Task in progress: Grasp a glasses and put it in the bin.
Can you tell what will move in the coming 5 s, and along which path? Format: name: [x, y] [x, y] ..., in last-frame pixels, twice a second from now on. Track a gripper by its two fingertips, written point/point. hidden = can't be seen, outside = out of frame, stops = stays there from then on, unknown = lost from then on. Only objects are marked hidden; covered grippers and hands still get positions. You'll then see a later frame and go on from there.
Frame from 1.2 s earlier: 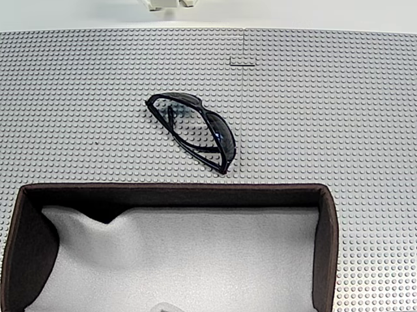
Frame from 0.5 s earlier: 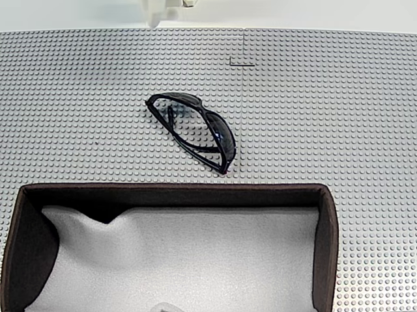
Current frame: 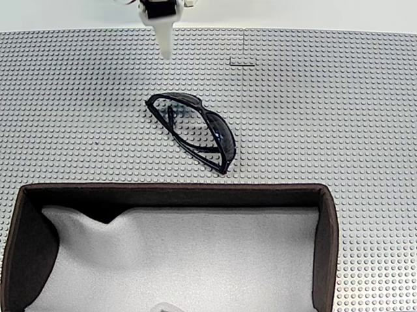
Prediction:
black sunglasses with pink accents: [195, 130] [195, 130] [194, 131] [192, 133] [169, 150] [166, 150] [162, 146] [152, 135] [138, 146] [134, 144] [130, 140]
white robot gripper: [167, 58]/[167, 53] [193, 88]/[192, 82] [205, 109]/[204, 103] [195, 118]/[194, 112] [188, 118]/[186, 112] [181, 144]/[179, 122] [168, 161]/[167, 130] [142, 151]/[145, 132] [133, 145]/[135, 135] [119, 139]/[120, 132] [105, 148]/[103, 141]

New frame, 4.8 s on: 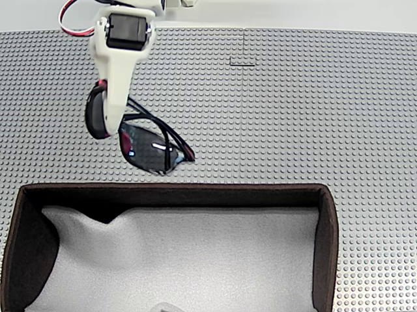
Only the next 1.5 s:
black sunglasses with pink accents: [135, 132] [124, 153] [146, 172] [158, 224]
white robot gripper: [111, 134]/[111, 128] [96, 170]/[92, 161] [123, 185]/[115, 184] [160, 225]/[136, 224]

